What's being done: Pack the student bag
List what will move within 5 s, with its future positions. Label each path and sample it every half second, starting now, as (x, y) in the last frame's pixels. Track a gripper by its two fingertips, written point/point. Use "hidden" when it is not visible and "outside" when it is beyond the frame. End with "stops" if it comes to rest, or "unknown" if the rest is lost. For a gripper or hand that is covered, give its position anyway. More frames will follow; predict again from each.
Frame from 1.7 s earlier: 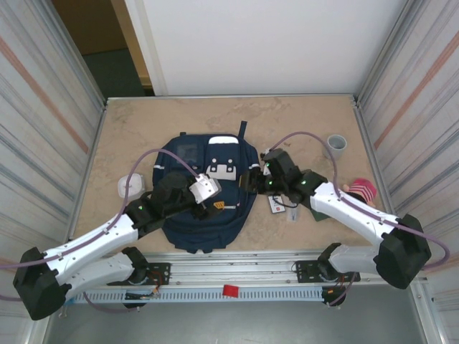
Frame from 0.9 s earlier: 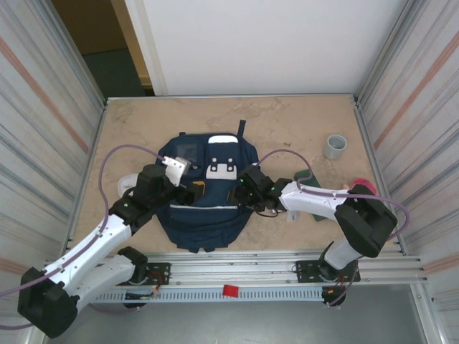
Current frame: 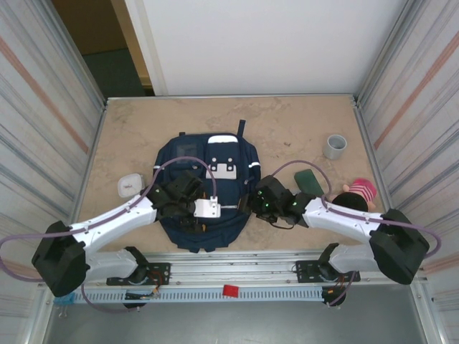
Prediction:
robot's left gripper: (205, 201)/(204, 225) (207, 196)/(208, 215) (211, 209)/(211, 209) (211, 191)/(211, 192) (211, 186)/(211, 186) (211, 189)/(211, 190) (211, 193)/(211, 193) (207, 189)/(208, 195) (219, 182)/(223, 203) (217, 189)/(217, 190) (209, 188)/(209, 189)
robot's right gripper: (241, 206)/(255, 212) (242, 202)/(251, 207) (243, 197)/(255, 204) (234, 203)/(248, 211) (236, 207)/(248, 212) (254, 172)/(265, 175) (233, 174)/(245, 178) (233, 176)/(234, 176) (230, 178)/(231, 178) (240, 166)/(249, 167) (242, 175)/(249, 168)

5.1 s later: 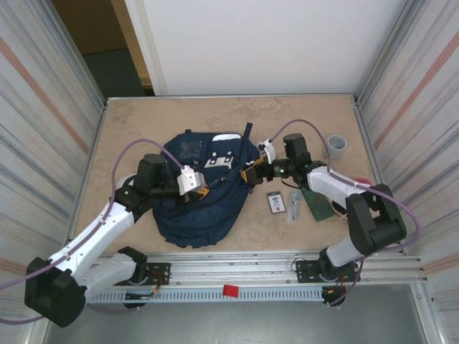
navy blue backpack: (202, 186) (202, 186) (202, 186) (202, 186) (203, 183) (205, 177) (208, 171) (211, 174) (214, 177) (216, 180) (212, 180)
robot's left gripper: (209, 189)/(209, 190) (207, 188)/(208, 189) (207, 186)/(207, 187) (207, 186)/(207, 187) (205, 180)/(205, 181) (213, 171)/(213, 172) (227, 163)/(227, 164) (227, 164)/(228, 165) (230, 171)/(230, 172) (220, 165)/(224, 173) (211, 198)/(221, 203)
robot's right gripper: (242, 173)/(249, 167) (239, 171)/(243, 166) (241, 174)/(242, 172) (240, 169)/(241, 169) (238, 175)/(238, 174) (228, 183)/(228, 183) (227, 185)/(228, 185) (230, 172)/(241, 175) (232, 162)/(239, 172) (232, 166)/(232, 167) (226, 167)/(227, 168)

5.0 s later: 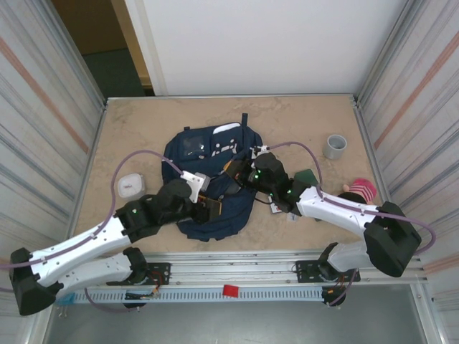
navy blue backpack: (212, 180) (209, 179) (208, 179) (208, 179) (215, 175) (217, 174) (228, 170) (230, 170) (228, 176) (222, 177) (223, 173)
robot's left gripper: (211, 201)/(221, 206) (207, 207)/(219, 209) (209, 202)/(218, 203) (215, 200)/(216, 200) (204, 199)/(205, 199) (219, 197)/(220, 197) (203, 188)/(203, 188) (205, 187)/(205, 187) (188, 170)/(188, 170) (177, 159)/(179, 159) (161, 158)/(174, 154)
robot's right gripper: (226, 167)/(226, 168) (222, 167)/(222, 167) (220, 167)/(221, 168) (221, 166)/(222, 166) (234, 156)/(238, 162) (225, 172)/(227, 174) (243, 151)/(245, 154) (225, 162)/(229, 165) (227, 144)/(228, 145) (224, 141)/(225, 141) (220, 130)/(221, 130)

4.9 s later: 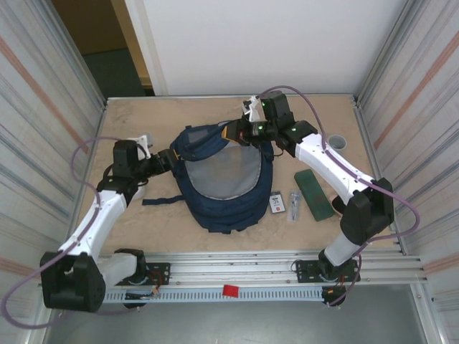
navy blue backpack: (224, 176) (219, 165) (217, 158) stops
dark green pencil case: (314, 195) (314, 195) (314, 195) (314, 195) (314, 195) (308, 194) (300, 194) (302, 193) (307, 193) (308, 192) (310, 181)
robot's left gripper: (163, 158)/(176, 154) (156, 164)/(170, 158) (159, 173)/(172, 165) (174, 170)/(188, 165) (182, 170)/(195, 166) (183, 169)/(197, 166) (185, 170)/(198, 167) (184, 170)/(198, 167) (185, 170)/(199, 166) (188, 171)/(202, 168) (193, 158)/(207, 166)
robot's right gripper: (223, 133)/(224, 134) (211, 141)/(212, 142) (209, 168)/(223, 174) (274, 168)/(293, 175) (308, 190)/(325, 201) (297, 190)/(312, 200) (292, 173)/(313, 181) (290, 186)/(311, 190) (299, 183)/(321, 191) (297, 196)/(316, 203) (299, 184)/(315, 190)

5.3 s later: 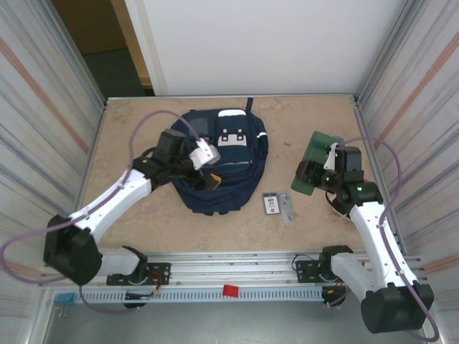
navy blue backpack: (217, 158) (217, 158) (217, 158) (218, 166) (220, 173) stops
dark green pencil case: (313, 163) (310, 172) (310, 172) (294, 174) (257, 184) (232, 176) (218, 169) (214, 167) hidden hidden hidden
robot's left gripper: (212, 161)/(220, 180) (223, 159)/(232, 181) (224, 159)/(230, 170) (226, 158)/(226, 159) (226, 146)/(226, 147) (230, 146)/(231, 147) (227, 146)/(228, 147) (227, 146)/(228, 147) (225, 146)/(226, 147) (220, 144)/(221, 145) (216, 147)/(217, 148)
robot's right gripper: (300, 167)/(315, 174) (297, 176)/(311, 183) (297, 176)/(311, 182) (286, 177)/(298, 184) (247, 184)/(258, 192) (219, 178)/(228, 189) (222, 161)/(231, 177) (212, 179)/(217, 187) (202, 164)/(204, 168) (213, 166)/(218, 173) (262, 171)/(274, 177)

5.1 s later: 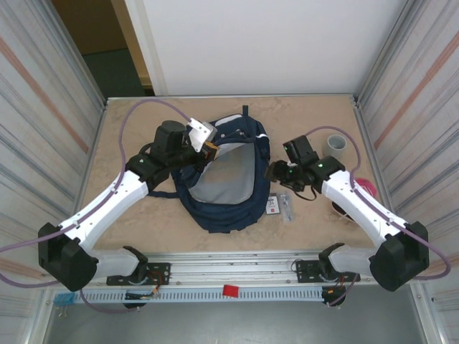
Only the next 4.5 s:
clear plastic stationery case: (286, 206) (286, 206) (288, 206) (290, 206) (290, 206) (284, 195) (256, 186) hidden hidden hidden
robot's left gripper: (216, 147)/(217, 148) (216, 147)/(217, 148) (216, 147)/(217, 148) (216, 147)/(217, 148) (216, 147)/(217, 148) (216, 147)/(217, 148) (217, 147)/(218, 148) (217, 148)/(218, 148) (219, 152)/(220, 153) (233, 185)/(233, 186)
robot's right gripper: (269, 175)/(283, 181) (282, 203)/(300, 209) (288, 201)/(302, 208) (289, 195)/(307, 202) (282, 203)/(297, 208) (287, 200)/(296, 203) (249, 179)/(257, 183) (228, 173)/(237, 180) (241, 168)/(251, 176) (254, 178)/(264, 186)

